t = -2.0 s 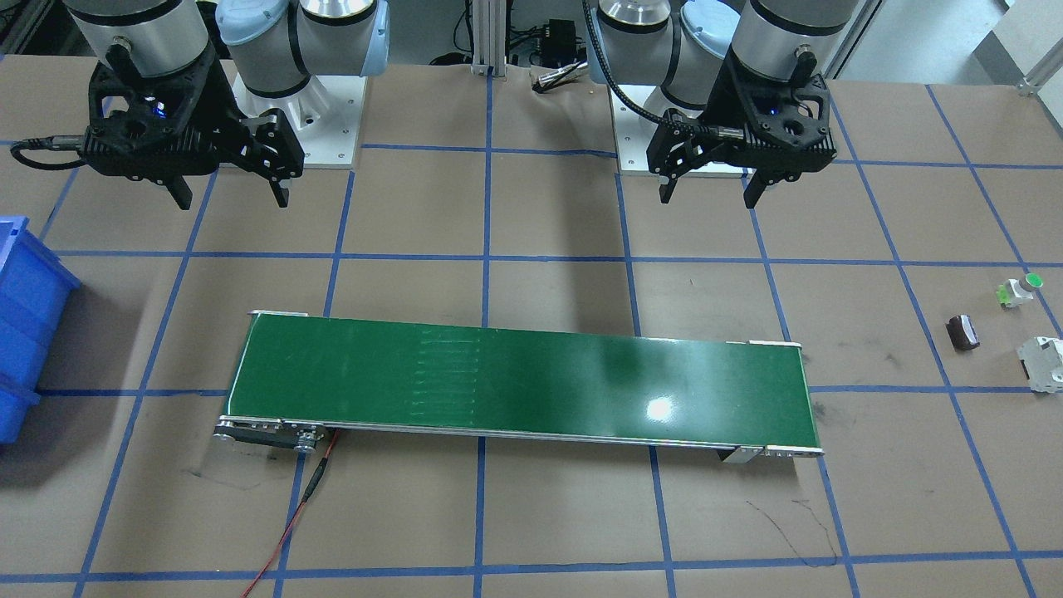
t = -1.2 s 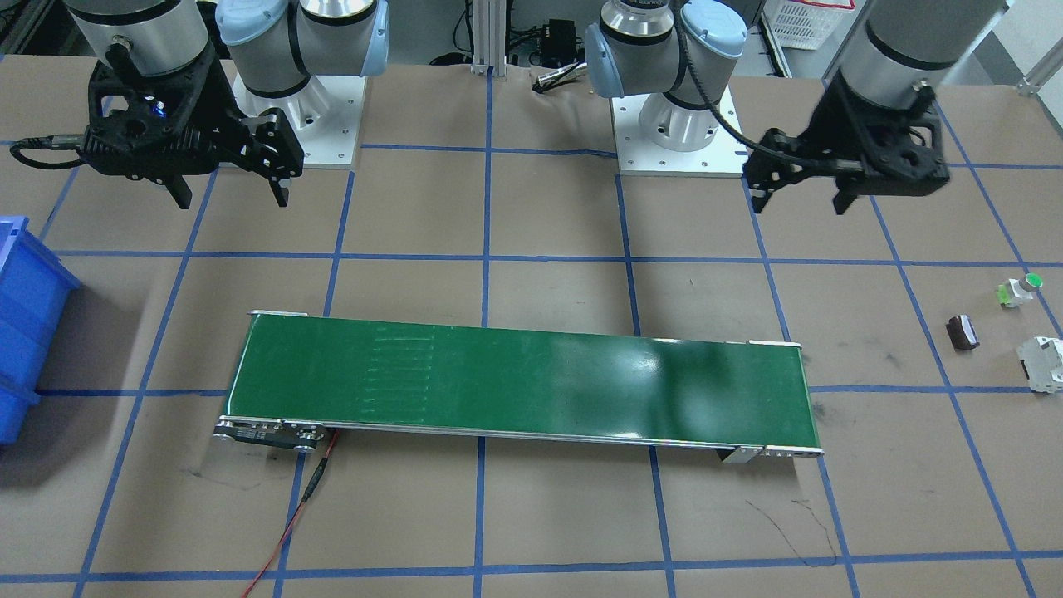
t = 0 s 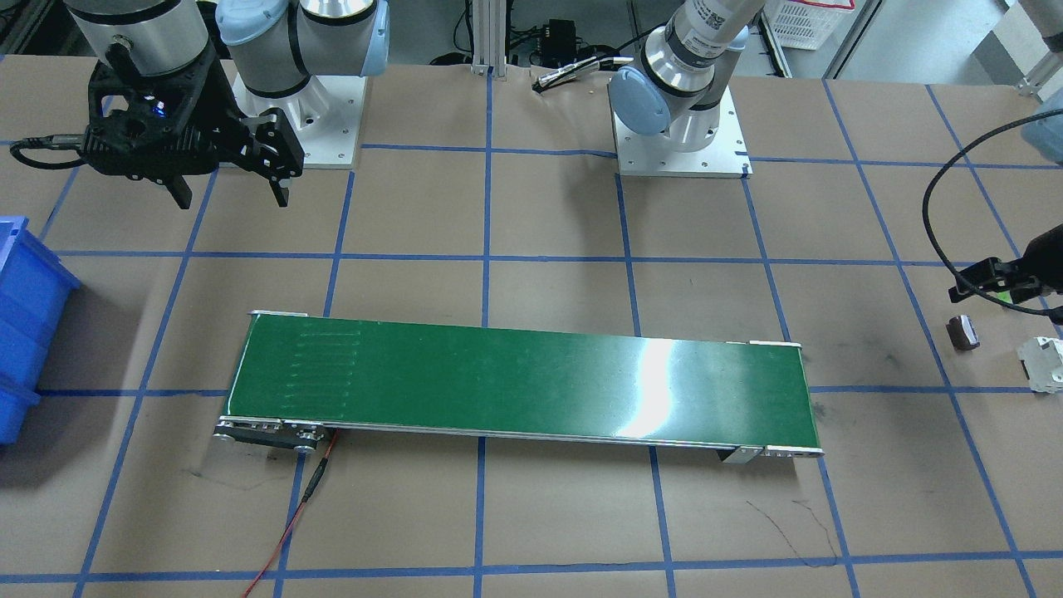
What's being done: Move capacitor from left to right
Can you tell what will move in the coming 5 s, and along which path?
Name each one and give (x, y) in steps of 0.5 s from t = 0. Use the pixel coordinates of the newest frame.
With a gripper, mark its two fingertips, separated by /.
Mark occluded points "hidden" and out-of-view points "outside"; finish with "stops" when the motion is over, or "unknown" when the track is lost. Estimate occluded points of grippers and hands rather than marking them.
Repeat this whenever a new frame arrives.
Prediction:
black cylindrical capacitor: (962, 332) (962, 332) (962, 332) (962, 332) (962, 332) (953, 341) (924, 371) (894, 401) (837, 405) (789, 403) (769, 401)
robot's left gripper: (1009, 298)/(953, 297) (1000, 317)/(947, 317) (992, 324)/(945, 325) (988, 328)/(942, 328) (980, 326)/(941, 325) (975, 324)/(956, 323) (1005, 339)/(981, 338) (916, 387)/(890, 386) (818, 397)/(794, 396) (790, 393)/(768, 391) (785, 392)/(762, 391)

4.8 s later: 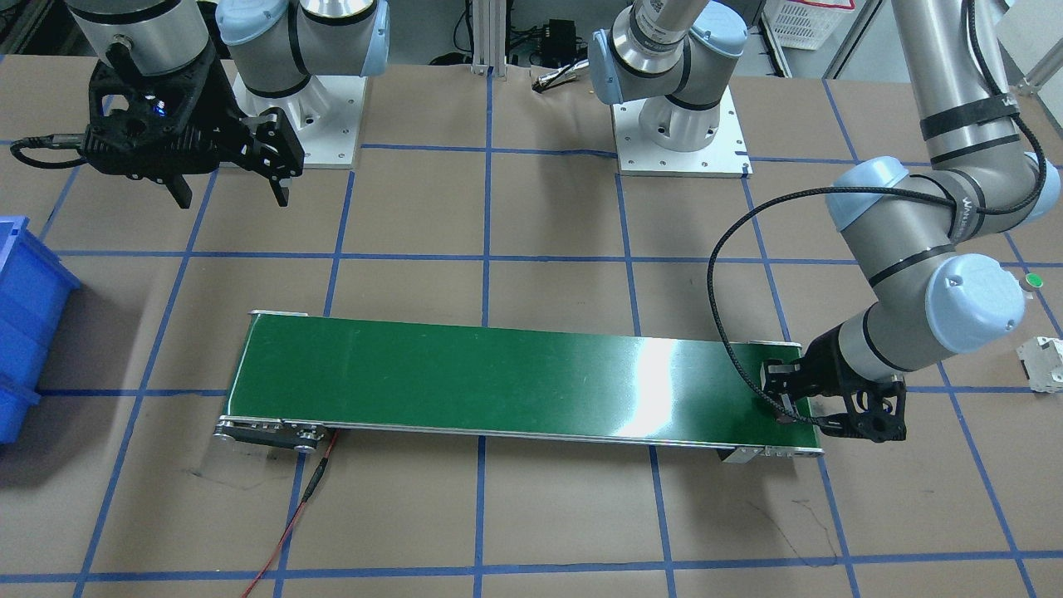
black cylindrical capacitor: (781, 400) (744, 401) (707, 402) (673, 401) (641, 400) (609, 398) (576, 396) (545, 394) (513, 393) (480, 391) (446, 389)
robot's left gripper: (785, 393)/(764, 392) (803, 381)/(754, 381) (831, 300)/(766, 302) (846, 242)/(778, 248) (853, 231)/(783, 236) (852, 230)/(783, 236) (855, 226)/(785, 232) (855, 218)/(785, 225) (837, 214)/(769, 218) stops
robot's right gripper: (282, 202)/(194, 204) (282, 203)/(193, 204) (282, 203)/(194, 204) (288, 222)/(203, 224) (319, 294)/(242, 298) (337, 337)/(268, 342) (342, 346)/(275, 351) (358, 360)/(293, 366) (364, 360)/(301, 366) (374, 363)/(311, 367) (374, 365)/(312, 369)

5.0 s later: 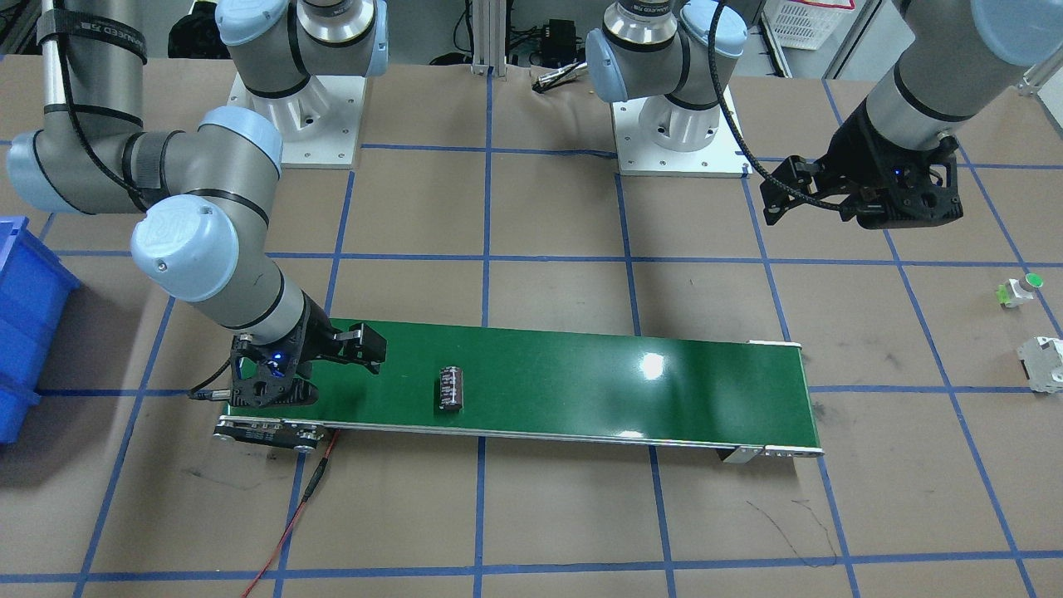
black cylindrical capacitor: (448, 389) (415, 386) (382, 385) (349, 384) (326, 384) hidden hidden hidden hidden hidden hidden
robot's left gripper: (838, 215)/(770, 219) (842, 212)/(773, 217) (842, 211)/(774, 216) (840, 210)/(772, 216) (841, 207)/(773, 212) (841, 207)/(773, 212) (841, 207)/(773, 213) (848, 202)/(779, 207) (863, 204)/(793, 211) (861, 208)/(791, 218) (856, 214)/(789, 228)
robot's right gripper: (374, 365)/(312, 369) (376, 365)/(314, 369) (378, 367)/(316, 371) (373, 368)/(314, 372) (328, 370)/(303, 372) (158, 357)/(129, 358) outside outside outside outside outside

